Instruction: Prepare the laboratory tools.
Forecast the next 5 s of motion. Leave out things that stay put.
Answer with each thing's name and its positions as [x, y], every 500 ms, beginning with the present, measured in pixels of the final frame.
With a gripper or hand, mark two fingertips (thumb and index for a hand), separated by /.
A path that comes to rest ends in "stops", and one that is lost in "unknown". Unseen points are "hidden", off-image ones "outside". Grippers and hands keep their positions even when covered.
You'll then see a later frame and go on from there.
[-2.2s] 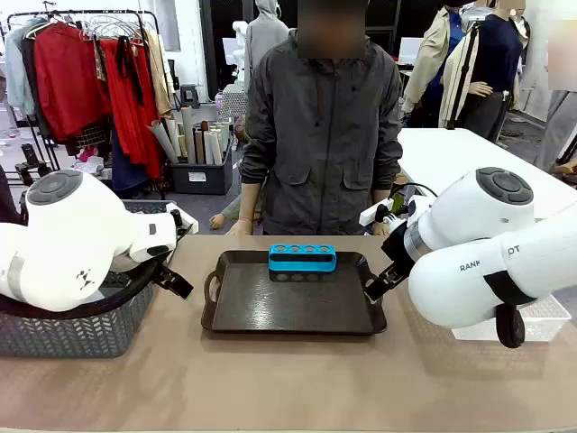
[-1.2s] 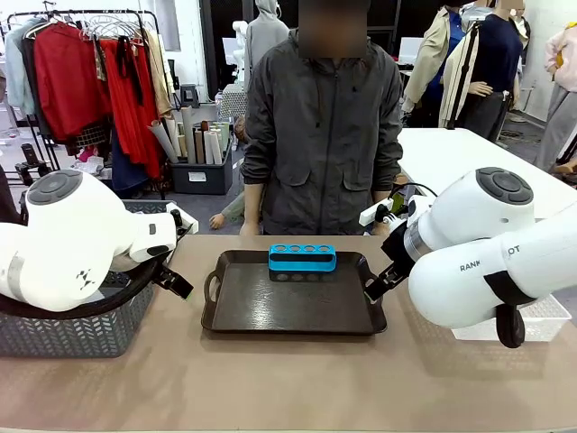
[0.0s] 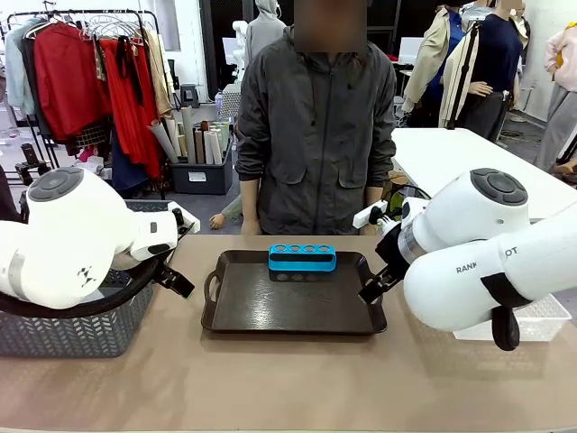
yellow test tube with blue cap: hidden hidden [457, 274] [457, 274] [457, 274] [457, 274] [457, 274] [457, 274] [457, 274] [457, 274] [458, 260]
hand on the left: [260, 243]/[252, 254] [260, 244]/[254, 256] [257, 246]/[251, 257] [254, 246]/[247, 257] [252, 247]/[245, 258] [250, 247]/[244, 258] [250, 247]/[243, 258] [249, 246]/[243, 257] [249, 243]/[243, 254] stops
hand on the right: [362, 244]/[368, 254] [362, 244]/[368, 255] [360, 246]/[366, 257] [357, 247]/[362, 258] [355, 247]/[361, 258] [355, 247]/[360, 258] [367, 246]/[373, 257] [393, 248]/[403, 259] [418, 260]/[432, 269] [443, 272]/[462, 280] [454, 261]/[474, 265]
robot's left gripper: [191, 296]/[163, 278] [202, 283]/[178, 266] [194, 243]/[175, 225] [192, 198]/[174, 182] [188, 182]/[169, 166] [187, 183]/[168, 167] [187, 183]/[169, 166] [177, 189]/[156, 176] [140, 190]/[113, 183] [141, 209]/[111, 204] [138, 213]/[108, 210]
robot's right gripper: [388, 280]/[360, 301] [380, 271]/[353, 291] [396, 224]/[371, 241] [407, 182]/[383, 195] [422, 164]/[397, 176] stops

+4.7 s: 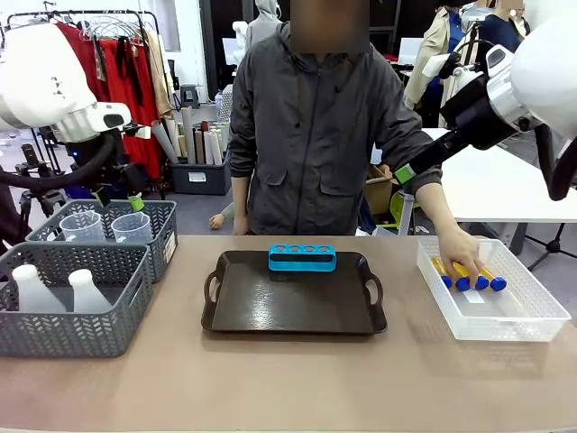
clear plastic measuring cup: [133, 236] [133, 236] [133, 236] [134, 236] [136, 231] [139, 220] [150, 178] [171, 142] [205, 128] [227, 154] [248, 179]
yellow test tube with blue cap: [457, 274] [459, 251] [447, 218] [379, 148] [327, 99] [305, 51] [299, 25] [301, 15] [308, 20] [315, 90] [321, 160]
hand on the right: [453, 277]/[473, 284] [454, 250]/[475, 252] [441, 211]/[462, 211] [376, 135]/[392, 134] [329, 89]/[330, 73] [308, 37]/[307, 19] [305, 11]/[302, 3] [308, 1]/[304, 0] [315, 3]/[310, 0] [317, 72]/[319, 73] [319, 141]/[327, 146]
robot's left gripper: [140, 210]/[110, 205] [134, 218]/[104, 216] [140, 236]/[110, 238] [141, 248]/[114, 247] [134, 246]/[122, 245] [130, 233]/[125, 232] [134, 190]/[129, 189] [145, 138]/[141, 135] [181, 139]/[178, 136] [212, 179]/[210, 177] [234, 203]/[233, 202]

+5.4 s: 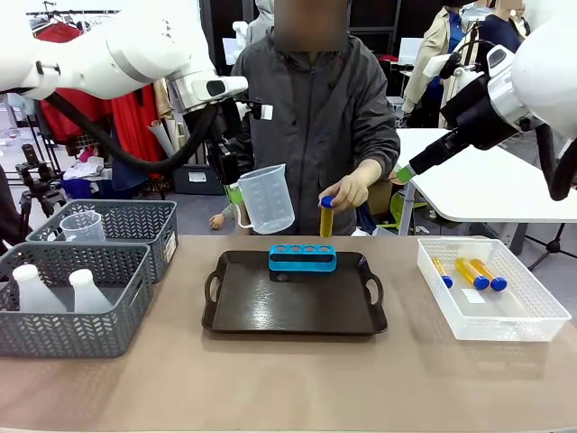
clear plastic measuring cup: [266, 199] [261, 187] [261, 190] [276, 216] [292, 240] [309, 255] [326, 269] [340, 280] stops
yellow test tube with blue cap: [326, 216] [324, 240] [324, 248] stops
yellow test tube with blue cap: [441, 272] [441, 272] [441, 272] [441, 272] [441, 272] [441, 272] [441, 272] [441, 272] [441, 272] [448, 266] [439, 207]
hand on the left: [251, 245]/[243, 256] [252, 244]/[245, 255] [254, 242]/[248, 253] [255, 237]/[248, 248] [255, 234]/[249, 245] [254, 235]/[248, 246] [252, 237]/[247, 248] [252, 237]/[246, 248] [252, 231]/[247, 241] [252, 230]/[247, 240] [252, 235]/[245, 246]
hand on the right: [321, 197]/[334, 204] [317, 220]/[331, 226] [313, 223]/[338, 234] [343, 230]/[360, 239] [371, 234]/[381, 241] [387, 229]/[397, 235] [403, 224]/[413, 228] [431, 235]/[444, 236] [441, 272]/[456, 280] [442, 267]/[463, 272] [432, 204]/[453, 199]
robot's left gripper: [239, 204]/[238, 203] [233, 192]/[232, 191] [235, 195]/[233, 194] [238, 201]/[236, 200] [268, 238]/[267, 237] [281, 251]/[280, 249] [305, 265]/[305, 262] [318, 276]/[317, 273] [319, 274]/[318, 265] [317, 266]/[317, 248] [314, 262]/[313, 243]

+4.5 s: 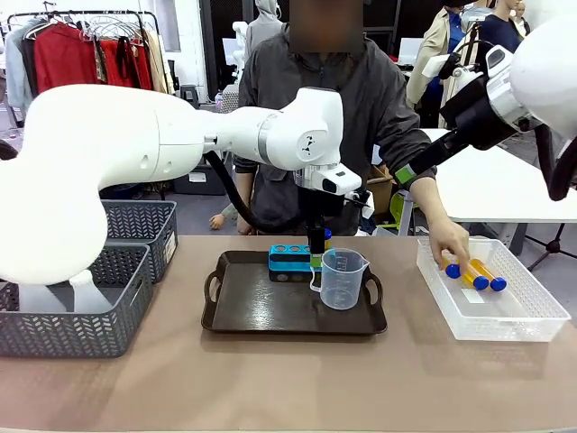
yellow test tube with blue cap: [448, 266] [439, 207] [391, 153] [342, 103] [320, 42] [309, 12] [305, 9] [298, 89] [301, 179] [309, 236] [310, 247]
hand on the left: [252, 230]/[247, 240] [252, 235]/[245, 246] [252, 239]/[244, 250] [252, 242]/[244, 253] [252, 243]/[244, 254] [250, 244]/[243, 255] [249, 244]/[242, 255] [249, 240]/[243, 251] [253, 233]/[247, 243] [258, 228]/[252, 237] [262, 229]/[255, 238]
hand on the right: [442, 267]/[463, 272] [432, 204]/[453, 199] [385, 141]/[404, 141] [339, 101]/[347, 86] [326, 30]/[325, 15] [316, 3]/[312, 0] [312, 0]/[308, 0] [301, 81]/[301, 69] [300, 165]/[304, 158] [306, 216]/[312, 222] [321, 223]/[331, 230]
robot's left gripper: [317, 266]/[317, 248] [314, 262]/[313, 243] [297, 244]/[294, 225] [256, 204]/[242, 185] [196, 185]/[170, 171] [172, 186]/[143, 174] [173, 185]/[145, 172] [146, 161]/[115, 148] [53, 196]/[11, 188] [35, 224]/outside [36, 223]/outside

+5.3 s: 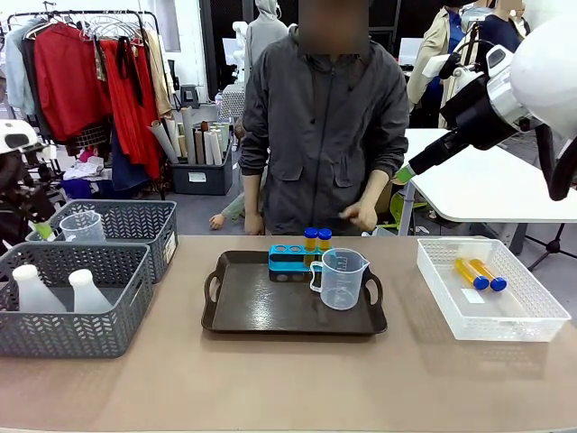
white conical flask: [39, 299] [39, 299] [39, 299] [39, 299] [40, 299] [35, 285] [25, 260] [34, 193] [44, 146] [57, 146] [114, 152]
yellow test tube with blue cap: [472, 273] [472, 273] [472, 273] [472, 273] [470, 274] [459, 256] [441, 225] [369, 142] [312, 60] [301, 14] [302, 27]
hand on the left: [263, 232]/[256, 242] [264, 235]/[257, 244] [259, 232]/[252, 242] [256, 229]/[250, 239] [255, 228]/[250, 238] [253, 230]/[248, 240] [250, 233]/[244, 244] [249, 239]/[242, 250] [248, 244]/[240, 255] stops
hand on the right: [341, 216]/[355, 222] [375, 235]/[385, 240] [383, 223]/[394, 227] [440, 241]/[456, 245] [463, 271]/[482, 276] [452, 253]/[472, 257] [432, 215]/[453, 214] [362, 127]/[378, 121] [310, 45]/[318, 38] [308, 2]/[304, 1] [309, 13]/[305, 5]
robot's left gripper: [43, 234]/[0, 230] [57, 251]/[14, 251] [57, 263]/[13, 263] [55, 272]/[9, 274] [49, 280]/[15, 281] [43, 282]/[23, 283] [27, 247]/[6, 247] [28, 165]/[5, 162] [43, 116]/[20, 112] [43, 122]/[21, 117] [102, 118]/[83, 112]

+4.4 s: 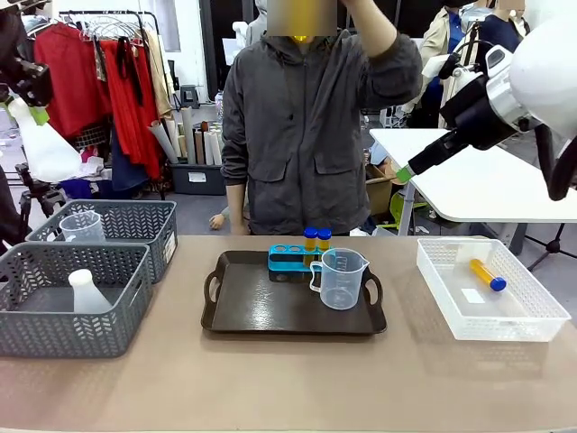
white conical flask: [46, 144] [103, 151] [160, 157] [216, 163] [238, 180] [228, 165] [219, 152] [221, 155] [225, 160] [253, 198] [268, 232]
yellow test tube with blue cap: [300, 12] [302, 24] [304, 37] [306, 50] [291, 157] [292, 226] [295, 247] stops
hand on the left: [247, 246]/[240, 257] [249, 246]/[242, 257] [250, 245]/[243, 256] [252, 244]/[245, 255] [253, 239]/[247, 250] [256, 232]/[249, 242] [261, 229]/[254, 238] [265, 230]/[257, 239] [264, 233]/[256, 243] [257, 233]/[251, 243] [253, 230]/[247, 240]
hand on the right: [307, 0]/[304, 0] [309, 11]/[305, 5] [310, 21]/[306, 9] [311, 32]/[307, 14] [296, 143]/[292, 134] [291, 204]/[293, 213] [303, 217]/[299, 220] [331, 212]/[320, 210] [358, 229]/[361, 234] [398, 223]/[410, 229] [451, 236]/[468, 237]
robot's left gripper: [43, 121]/[21, 117] [83, 118]/[63, 112] [168, 128]/[152, 121] [219, 146]/[207, 138] [239, 162]/[227, 155] [225, 140]/[212, 134] [216, 133]/[204, 126] [218, 134]/[205, 127] [218, 134]/[205, 128] [260, 177]/[252, 169] [274, 218]/[268, 209]

